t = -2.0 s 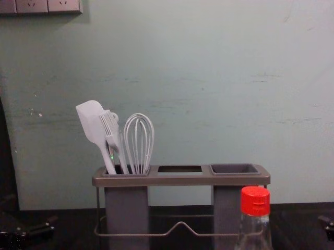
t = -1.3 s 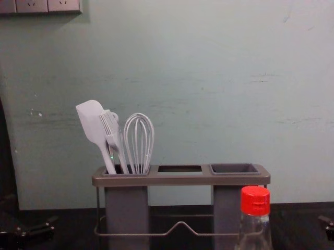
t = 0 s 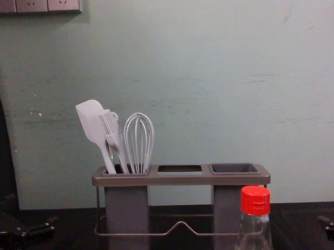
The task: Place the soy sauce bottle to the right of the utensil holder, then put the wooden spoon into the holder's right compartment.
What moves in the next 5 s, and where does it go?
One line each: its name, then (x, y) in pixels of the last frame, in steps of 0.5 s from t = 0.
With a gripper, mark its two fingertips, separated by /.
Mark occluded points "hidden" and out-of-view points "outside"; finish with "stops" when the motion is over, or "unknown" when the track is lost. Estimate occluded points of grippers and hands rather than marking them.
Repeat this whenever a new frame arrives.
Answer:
soy sauce bottle with red cap: (254, 244) (254, 244) (254, 244) (254, 244) (254, 244) (254, 244) (254, 244) (254, 244) (254, 244) (254, 244) (264, 241)
robot's right gripper: (324, 223)/outside (330, 199)/outside outside outside (318, 239)/outside (262, 223)/(291, 192) (237, 221)/(268, 193) (224, 217)/(257, 191) (223, 219)/(256, 193) (228, 213)/(250, 196) (234, 209)/(247, 199)

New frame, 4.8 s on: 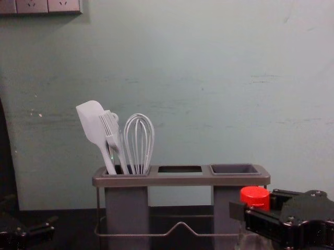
soy sauce bottle with red cap: (254, 244) (281, 237) (308, 231) hidden hidden (319, 211) (309, 207) (305, 208) (302, 210) stops
robot's right gripper: (234, 209)/(247, 199) (237, 203)/(251, 194) (276, 186)/(289, 178) outside (333, 169)/outside (309, 169)/(322, 165) (296, 163)/(309, 160) (294, 165)/(307, 162) (288, 168)/(301, 165) (291, 172)/(303, 169) (290, 173)/(304, 170)

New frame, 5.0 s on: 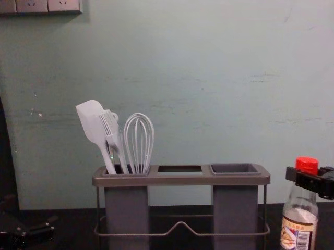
robot's right gripper: (290, 173)/(304, 170) (283, 175)/(311, 168) (284, 166)/(316, 158) (288, 137)/(321, 129) (286, 122)/(317, 112) (242, 169)/(275, 150) (192, 248)/(231, 221) outside outside outside outside

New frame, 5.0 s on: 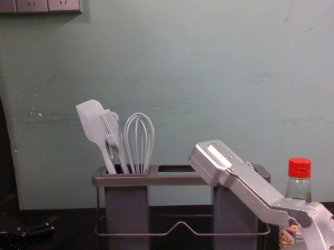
wooden spoon: hidden hidden hidden hidden (172, 248) (209, 226) (233, 123) (226, 96) (216, 77) (208, 94) (208, 104)
robot's right gripper: outside outside outside outside outside (147, 189)/(186, 170) (177, 72)/(217, 64) (191, 25)/(227, 21) (180, 40)/(212, 35) (173, 61)/(204, 54) (173, 69)/(204, 62)

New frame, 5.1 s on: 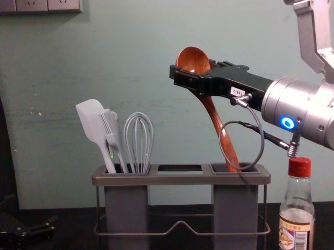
wooden spoon: (208, 106) (218, 105) (225, 117) (228, 133) (230, 150) (231, 164) (228, 172) (223, 176) stops
robot's right gripper: (173, 72)/(204, 64) (186, 69)/(218, 62) (197, 79)/(229, 72) (204, 97)/(236, 90) (207, 115)/(238, 108) (206, 125)/(237, 117) (203, 125)/(240, 116) (204, 118)/(241, 108) (227, 99)/(273, 89) (278, 136)/outside (320, 190)/outside

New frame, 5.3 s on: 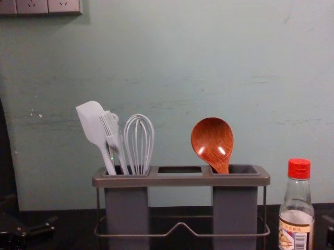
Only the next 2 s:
robot's right gripper: (325, 225)/outside (319, 241)/outside stops

